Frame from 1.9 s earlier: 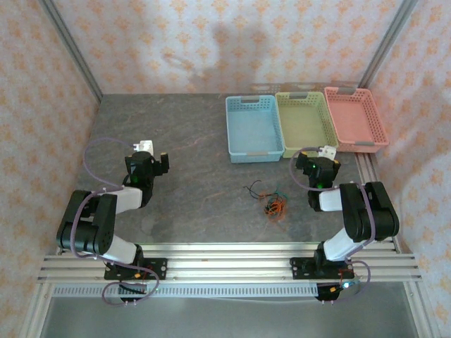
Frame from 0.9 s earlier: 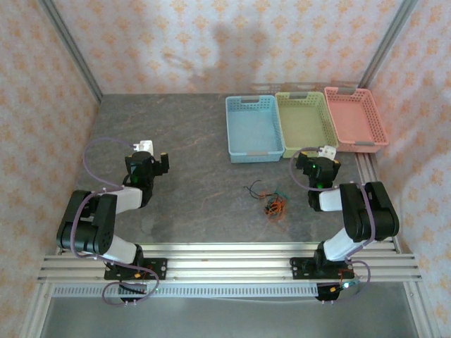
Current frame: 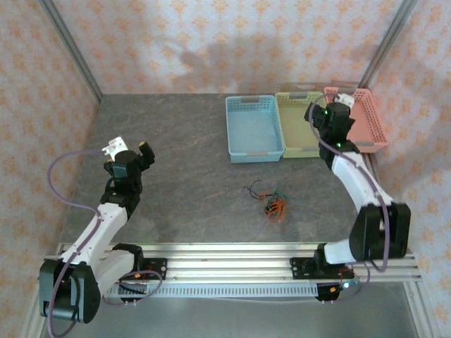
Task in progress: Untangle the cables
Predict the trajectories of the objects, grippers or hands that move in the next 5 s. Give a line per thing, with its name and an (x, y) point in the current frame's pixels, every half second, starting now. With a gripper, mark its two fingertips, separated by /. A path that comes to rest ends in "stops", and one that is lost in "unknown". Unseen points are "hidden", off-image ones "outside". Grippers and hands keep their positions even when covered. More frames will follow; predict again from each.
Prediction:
blue basket: (254, 129) (254, 129) (253, 129) (237, 124) (219, 123) (205, 127) (198, 128) (193, 129) stops
green basket: (304, 124) (304, 124) (304, 124) (292, 118) (273, 119) (260, 119) (252, 118) (247, 118) stops
pink basket: (354, 120) (354, 120) (354, 120) (344, 125) (325, 122) (312, 120) (303, 117) (299, 116) stops
robot's right gripper: (317, 107)/(342, 117) (324, 107)/(344, 114) (322, 116)/(335, 119) (316, 119)/(319, 120) (298, 119)/(300, 119) (284, 117)/(285, 117) (275, 115)/(277, 115) (269, 116)/(273, 116) (265, 113)/(275, 113) (269, 105)/(282, 105) (260, 162)/(272, 162)

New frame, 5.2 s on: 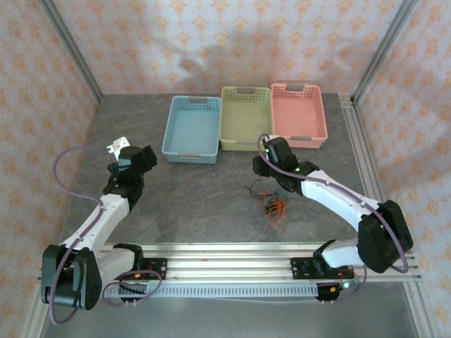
black cable: (263, 197) (263, 198) (263, 198) (260, 195) (251, 187) (249, 184) (250, 183) (252, 183) (246, 179) (236, 174) (226, 169)
orange cable: (275, 207) (275, 207) (275, 207) (274, 206) (267, 202) (265, 200) (264, 199) (264, 199) (258, 196) (248, 191) (239, 187)
green cable: (277, 199) (277, 199) (277, 199) (276, 198) (272, 195) (271, 194) (271, 194) (271, 194) (265, 192) (256, 189) (247, 186)
robot's left gripper: (120, 161)/(144, 149) (124, 161)/(148, 150) (124, 161)/(148, 150) (138, 155)/(157, 148) (203, 151)/(219, 152) (213, 165)/(226, 165) (220, 165)/(231, 170) (232, 164)/(241, 171) (237, 166)/(241, 169) (231, 165)/(231, 165) (211, 155)/(211, 155)
robot's right gripper: (257, 162)/(269, 161) (253, 175)/(263, 172) (252, 181)/(257, 179) (248, 176)/(248, 176) (238, 164)/(238, 164) (241, 160)/(241, 160) (241, 158)/(241, 158) (241, 153)/(241, 153) (241, 153)/(241, 153) (240, 154)/(244, 153) (245, 156)/(253, 153)

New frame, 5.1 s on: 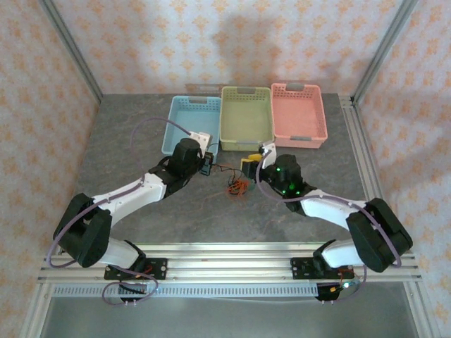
orange cable: (237, 186) (236, 186) (236, 187) (237, 185) (240, 181) (240, 182) (240, 182) (240, 182) (245, 182) (249, 181) (249, 177)
robot's left gripper: (210, 153)/(210, 153) (210, 152)/(210, 152) (210, 152)/(210, 152) (208, 152)/(208, 152) (206, 151)/(206, 151) (204, 150)/(204, 150) (204, 150)/(204, 150) (203, 150)/(203, 150) (203, 150)/(203, 150) (202, 149)/(202, 149) (191, 146)/(191, 146)
robot's right gripper: (242, 160)/(249, 157) (230, 171)/(236, 168) (229, 174)/(233, 172) (240, 170)/(240, 170) (257, 166)/(257, 166) (266, 162)/(268, 162) (241, 168)/(252, 163) (235, 174)/(243, 170) (244, 172)/(244, 172) (250, 169)/(251, 169) (262, 166)/(263, 166)

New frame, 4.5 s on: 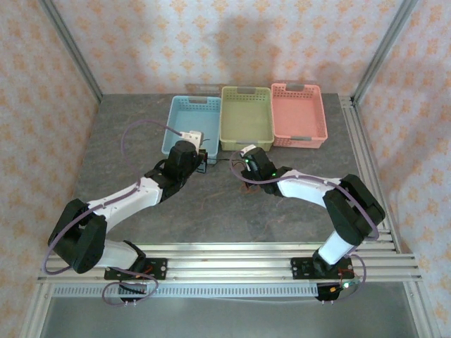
black cable: (224, 163) (222, 161) (220, 158) (219, 158) (218, 158) (217, 158) (210, 151) (208, 153) (214, 157) (217, 158) (217, 158)
orange cable: (249, 181) (249, 177) (245, 177) (245, 178) (245, 179) (254, 176) (266, 175) stops
robot's left gripper: (202, 149)/(202, 149) (191, 146)/(191, 146) (191, 146)/(191, 146) (192, 146)/(192, 146) (192, 146)/(192, 146) (189, 146)/(189, 146) (176, 144)/(176, 144) (178, 145)/(178, 145) (194, 147)/(194, 147) (200, 148)/(200, 148) (200, 149)/(200, 149)
robot's right gripper: (251, 169)/(251, 169) (262, 166)/(263, 166) (243, 171)/(252, 167) (231, 178)/(242, 171) (243, 172)/(243, 172) (251, 168)/(251, 167) (266, 165)/(266, 165) (259, 165)/(267, 163) (238, 172)/(249, 166) (230, 174)/(241, 168) (231, 176)/(241, 170)

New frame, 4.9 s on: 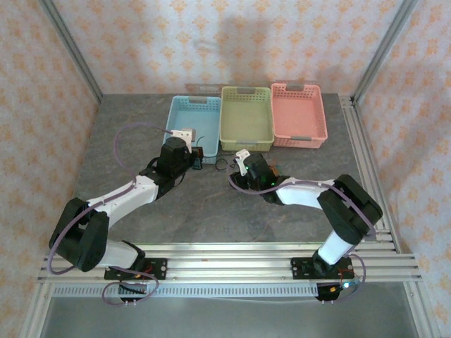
black cable: (217, 158) (217, 158) (221, 154) (226, 150) (225, 150) (226, 158) (232, 167) (230, 168) (216, 131) (203, 95) (203, 121)
robot's left gripper: (200, 149)/(200, 149) (200, 148)/(200, 148) (186, 148)/(186, 148) (170, 145)/(170, 145) (170, 146)/(170, 146) (201, 149)/(201, 149) (230, 156)/(230, 156) (226, 158)/(226, 158) (214, 114)/(214, 114) (174, 68)/(174, 68) (184, 98)/(184, 98)
robot's right gripper: (231, 176)/(241, 170) (238, 173)/(238, 173) (257, 165)/(257, 165) (283, 157)/(283, 157) (282, 156)/(282, 156) (254, 161)/(254, 161) (238, 168)/(238, 168) (238, 168)/(239, 168) (244, 164)/(257, 159) stops

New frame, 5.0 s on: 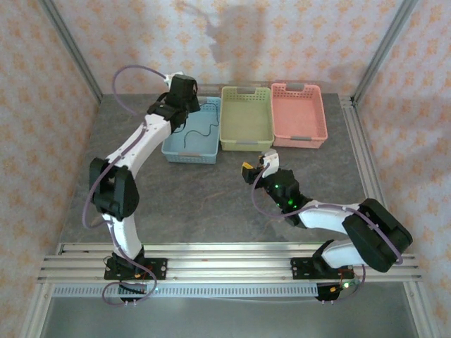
black cable: (203, 121) (206, 124) (206, 139) stops
orange cable: (268, 173) (268, 173) (268, 173) (268, 173) (267, 175) (264, 177) (258, 177) (255, 177) stops
robot's left gripper: (185, 99)/(185, 99) (187, 123)/(197, 120) (166, 106)/(186, 99) (175, 146)/(193, 142) (166, 157)/(183, 153) (165, 157)/(181, 152) (168, 158)/(183, 154) (185, 152)/(199, 149) (202, 159)/(213, 155) (214, 165)/(224, 162) (227, 166)/(234, 164)
robot's right gripper: (245, 163)/(259, 158) (244, 164)/(258, 158) (243, 164)/(257, 159) (249, 161)/(263, 157) (267, 154)/(278, 154) (260, 161)/(269, 161) (255, 165)/(255, 165) (238, 171)/(238, 171) (238, 169)/(238, 169) (238, 167)/(238, 167) (240, 165)/(240, 165)

